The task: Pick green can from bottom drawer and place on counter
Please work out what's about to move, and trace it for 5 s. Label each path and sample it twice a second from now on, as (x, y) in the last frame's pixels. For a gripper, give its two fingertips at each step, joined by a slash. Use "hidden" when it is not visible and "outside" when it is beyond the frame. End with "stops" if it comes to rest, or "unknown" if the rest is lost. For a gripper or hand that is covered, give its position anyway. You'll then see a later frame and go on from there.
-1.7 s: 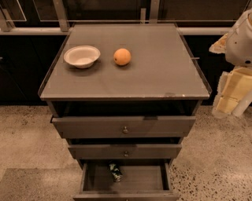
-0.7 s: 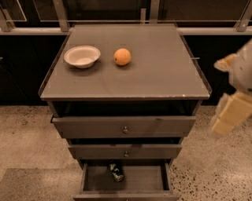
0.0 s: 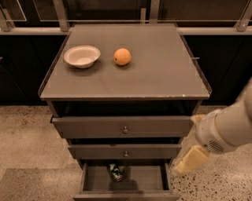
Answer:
robot gripper with yellow fingers: (176, 172)/(191, 118) (164, 169)/(184, 122) (155, 173)/(177, 130) (148, 180)/(171, 141) (140, 188)/(164, 152) (136, 188)/(160, 155) (131, 189)/(156, 158) (126, 189)/(151, 161) (122, 191)/(147, 164) (120, 191)/(144, 165) (114, 191)/(137, 166)

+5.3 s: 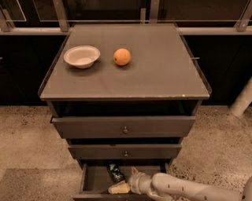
robot gripper with yellow fingers: (109, 191)/(133, 168) (107, 188)/(130, 166) (105, 186)/(128, 165) (104, 186)/(128, 165) (104, 183)/(126, 164) (104, 183)/(128, 165) (104, 182)/(128, 164) (104, 180)/(127, 164) (103, 179)/(127, 164) (105, 178)/(126, 165) (109, 174)/(121, 167)

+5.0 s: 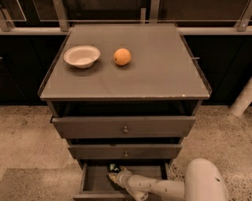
green can: (115, 170) (115, 170) (115, 170) (119, 170) (128, 170) (134, 171) (137, 172) (139, 172) (145, 174) (150, 174) (155, 175)
robot gripper with yellow fingers: (109, 174)/(121, 167) (110, 174)/(120, 167) (110, 174)/(120, 167) (114, 174)/(124, 167) (123, 174)/(133, 168) (130, 176)/(139, 170) (133, 177)/(143, 171) (135, 178)/(145, 171) (141, 181)/(152, 173) (145, 181)/(156, 172) (150, 182)/(160, 172)

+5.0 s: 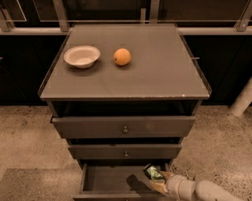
green can: (155, 175) (164, 166) (173, 157) (172, 157) (174, 150) (177, 134) (179, 119) (180, 108) (180, 93) (175, 82) (171, 73)
robot gripper with yellow fingers: (150, 182)/(160, 172) (160, 175)/(168, 161) (171, 168)/(176, 151) (170, 168)/(175, 150) (173, 162)/(177, 144) (177, 146)/(180, 126) (181, 130)/(182, 109) (182, 120)/(182, 99) (181, 104)/(180, 82) (177, 92)/(175, 71) (173, 81)/(171, 62)

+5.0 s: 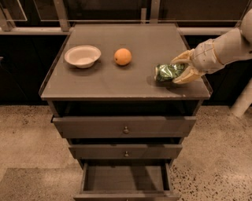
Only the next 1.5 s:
robot gripper with yellow fingers: (173, 81)/(171, 62) (174, 80)/(172, 60) (173, 81)/(171, 62) (180, 91)/(173, 48)

